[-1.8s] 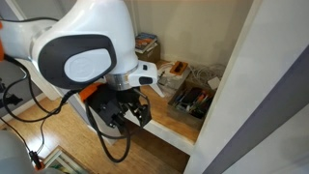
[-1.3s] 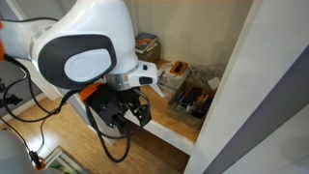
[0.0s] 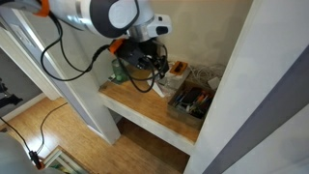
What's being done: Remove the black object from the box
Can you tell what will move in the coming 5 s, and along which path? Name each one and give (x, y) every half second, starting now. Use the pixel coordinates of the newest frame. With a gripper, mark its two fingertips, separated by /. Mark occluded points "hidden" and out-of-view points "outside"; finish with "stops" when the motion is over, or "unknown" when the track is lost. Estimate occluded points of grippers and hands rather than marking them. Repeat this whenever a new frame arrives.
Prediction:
gripper: (163, 77)/(148, 69) (188, 71)/(171, 64) (201, 78)/(185, 71) (204, 84)/(188, 78) (203, 84)/(188, 77) (197, 90)/(183, 84) (198, 93)/(184, 88) (200, 94)/(186, 89) (200, 97)/(187, 92) (201, 98)/(188, 94) (200, 97)/(192, 95)

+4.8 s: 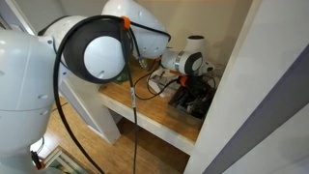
black rectangular object: (191, 96) (191, 91) (183, 85) (170, 78) (159, 72) (152, 69) (150, 69) (147, 67) (155, 67) (159, 70) (164, 73)
gripper: (200, 98)/(190, 95) (201, 92)/(193, 90) (194, 86)/(186, 83) (176, 79)/(169, 77) (167, 69)/(159, 68) (159, 67)/(151, 66) (159, 67)/(151, 66) (154, 65)/(148, 63) (162, 66)/(156, 64) (169, 71)/(163, 69) (171, 74)/(165, 72)

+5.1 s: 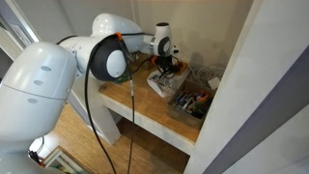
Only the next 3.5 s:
black rectangular object: (164, 74) (166, 77) (170, 77) (175, 77) stops
gripper: (171, 75)/(166, 73) (171, 77)/(166, 75) (172, 78)/(166, 76) (176, 73)/(167, 70) (177, 69)/(167, 66) (178, 62)/(166, 61) (182, 64)/(168, 62) (177, 68)/(163, 66)

